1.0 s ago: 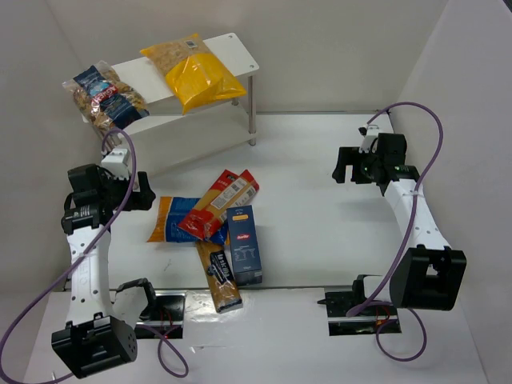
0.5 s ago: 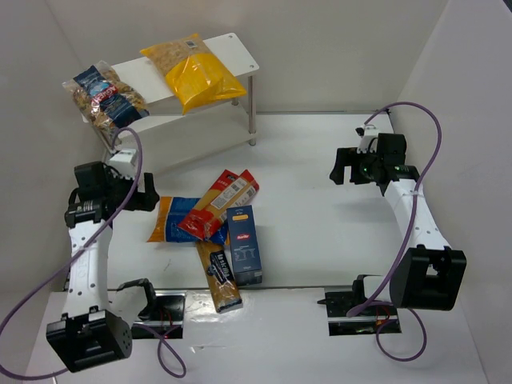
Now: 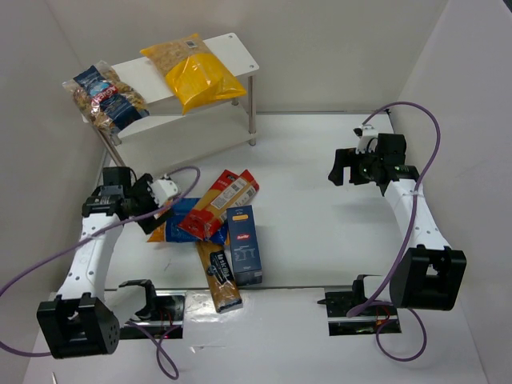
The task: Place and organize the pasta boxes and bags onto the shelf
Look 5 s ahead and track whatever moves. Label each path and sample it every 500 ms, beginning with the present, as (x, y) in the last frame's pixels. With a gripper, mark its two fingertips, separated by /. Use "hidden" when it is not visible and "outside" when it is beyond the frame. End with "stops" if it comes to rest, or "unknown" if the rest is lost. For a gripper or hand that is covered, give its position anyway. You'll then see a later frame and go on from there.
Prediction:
blue and orange pasta bag: (190, 221) (190, 221) (191, 219) (186, 213) (196, 208) (201, 178) (179, 117) (166, 74) (157, 65) (159, 78) (154, 76)
red spaghetti bag: (210, 202) (210, 202) (210, 202) (220, 195) (234, 203) stops
red spaghetti bag with white label: (226, 203) (226, 203) (228, 202) (240, 198) (253, 198) stops
blue Barilla pasta box: (244, 245) (244, 245) (244, 245) (248, 247) (259, 247) stops
robot's left gripper: (147, 199)/(162, 222) (165, 216)/(169, 243) (171, 215)/(176, 241) (173, 198)/(174, 199) (184, 192)/(185, 194) (179, 162)/(181, 164) (135, 94)/(139, 95) (127, 39)/(130, 41) (119, 36)/(123, 39) (125, 49)/(128, 51) (117, 46)/(120, 49)
robot's right gripper: (329, 177)/(354, 173) (329, 179)/(352, 176) (327, 181)/(350, 178) (326, 183)/(348, 179) (323, 185)/(344, 181) (322, 187)/(342, 182) (322, 190)/(342, 184) (321, 194)/(341, 189) (321, 195)/(341, 190) stops

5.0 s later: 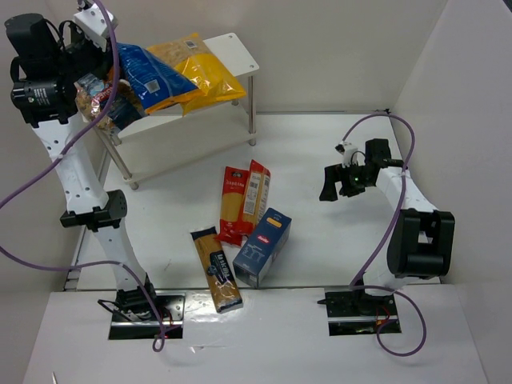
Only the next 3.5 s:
blue and orange pasta bag: (154, 77) (150, 71) (144, 76) stops
robot's left gripper: (117, 47)/(120, 49) (116, 38)/(120, 41) (85, 4)/(120, 32) outside/(96, 3) (83, 43)/(125, 80) (125, 158)/(156, 181) (124, 194)/(154, 197) (137, 191)/(164, 199)
robot's right gripper: (320, 198)/(339, 193) (319, 201)/(338, 196) (319, 201)/(338, 196) (319, 201)/(337, 196) (319, 201)/(337, 196) (319, 198)/(338, 192) (331, 190)/(356, 189) (333, 189)/(358, 189)

